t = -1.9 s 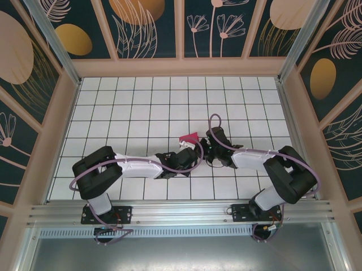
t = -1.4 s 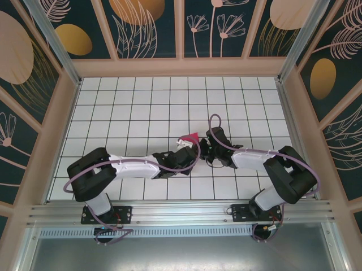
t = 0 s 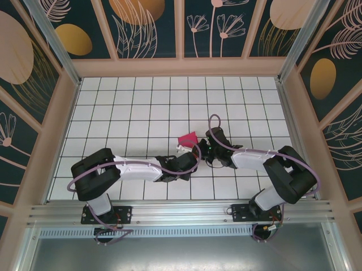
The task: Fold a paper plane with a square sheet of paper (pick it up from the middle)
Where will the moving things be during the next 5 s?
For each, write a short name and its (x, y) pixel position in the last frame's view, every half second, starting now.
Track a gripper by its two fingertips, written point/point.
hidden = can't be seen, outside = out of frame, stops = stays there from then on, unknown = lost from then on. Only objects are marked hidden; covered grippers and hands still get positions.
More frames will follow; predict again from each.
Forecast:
robot's right gripper: (193, 151)/(193, 151) (192, 149)/(194, 151) (198, 138)/(204, 141) (195, 138)/(201, 134) (195, 153)/(198, 146) (197, 136)/(203, 136) (190, 147)/(196, 150) (187, 149)/(192, 151) (187, 147)/(192, 150) (190, 143)/(198, 146) (196, 150)/(198, 150)

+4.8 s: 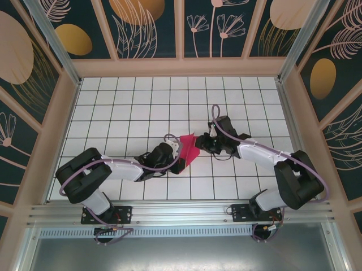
robot's left gripper: (185, 163)/(185, 163) (186, 162)/(186, 162) (183, 158)/(184, 159) (181, 158)/(182, 159) (180, 158)/(181, 158) (180, 158)/(181, 158) (180, 158)/(181, 158) (180, 158)/(181, 158) (173, 154)/(178, 154) (178, 149)/(182, 148) (180, 150)/(182, 149)
robot's right gripper: (196, 144)/(199, 146) (194, 152)/(196, 153) (194, 151)/(195, 152) (193, 151)/(194, 151) (193, 150)/(194, 151) (193, 150)/(194, 151) (185, 146)/(187, 146) (184, 149)/(185, 149) stops

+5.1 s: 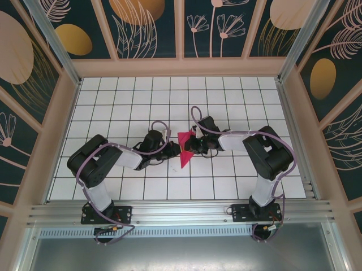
red folded paper: (186, 146) (188, 143) (191, 139) (192, 139) (194, 139) (194, 138) (195, 139) (195, 139) (195, 138) (197, 139) (199, 141)
robot's left gripper: (181, 150)/(181, 149) (180, 149)/(181, 149) (183, 147)/(183, 147) (181, 145)/(185, 145) (175, 146)/(183, 144) (192, 143)/(201, 143) (188, 149)/(197, 150) (189, 148)/(194, 149) (191, 148)/(196, 148) (194, 147)/(195, 148) (196, 150)/(197, 151)
robot's right gripper: (185, 149)/(186, 149) (187, 145)/(189, 146) (193, 149)/(194, 149) (194, 146)/(196, 146) (200, 141)/(202, 142) (199, 141)/(201, 142) (198, 142)/(200, 142) (198, 142)/(200, 142) (198, 142)/(200, 142) (200, 139)/(202, 140) (204, 141)/(205, 142)

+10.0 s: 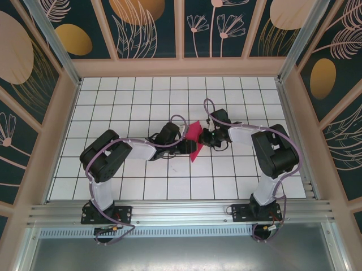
robot's left gripper: (191, 147)/(196, 147) (194, 144)/(197, 144) (193, 143)/(194, 143) (192, 144)/(193, 144) stops
robot's right gripper: (199, 142)/(201, 142) (200, 143)/(201, 143) (200, 142)/(200, 143) (199, 142)/(200, 142) (199, 142)/(200, 142) (199, 142)/(200, 142) (198, 142)/(199, 142) (193, 145)/(194, 145) (189, 154)/(189, 154) stops

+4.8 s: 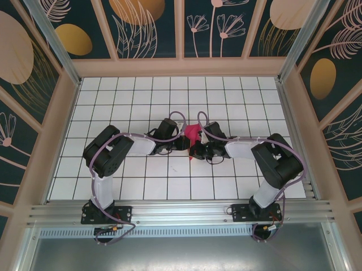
robot's right gripper: (189, 155)/(190, 155) (189, 156)/(190, 156) (197, 138)/(197, 138) (195, 140)/(195, 140) (193, 135)/(193, 135) (193, 138)/(194, 138) (193, 133)/(193, 133) (194, 132)/(195, 132) (195, 130)/(195, 131) (196, 127)/(197, 127) (197, 123)/(198, 123)

